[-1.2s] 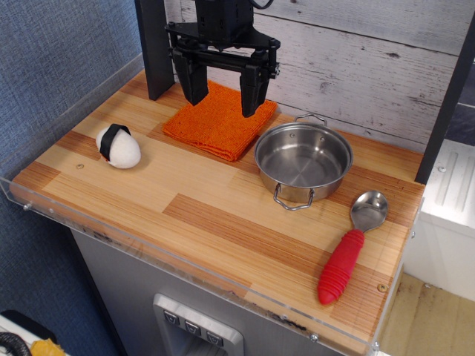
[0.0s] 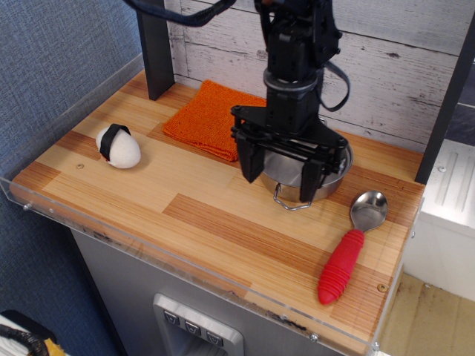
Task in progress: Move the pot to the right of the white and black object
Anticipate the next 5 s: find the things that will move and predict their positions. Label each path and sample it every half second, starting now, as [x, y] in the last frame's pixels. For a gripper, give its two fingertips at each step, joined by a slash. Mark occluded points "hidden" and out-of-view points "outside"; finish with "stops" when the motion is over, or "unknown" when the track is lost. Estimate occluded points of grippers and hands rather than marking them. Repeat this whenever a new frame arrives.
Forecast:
steel pot: [303, 162] [306, 162] [309, 162] [315, 167] [309, 142] [237, 117] [163, 135] [144, 166] [161, 181] [165, 186] [169, 191]
black robot gripper: [251, 181]/[307, 201] [251, 180]/[301, 193] [251, 178]/[295, 186] [259, 175]/[285, 179] [253, 147]/[266, 151] [182, 127]/[195, 132] [113, 142]/[125, 147] [99, 166]/[111, 170] [111, 168]/[128, 173] [101, 145]/[133, 155] [91, 123]/[138, 136]

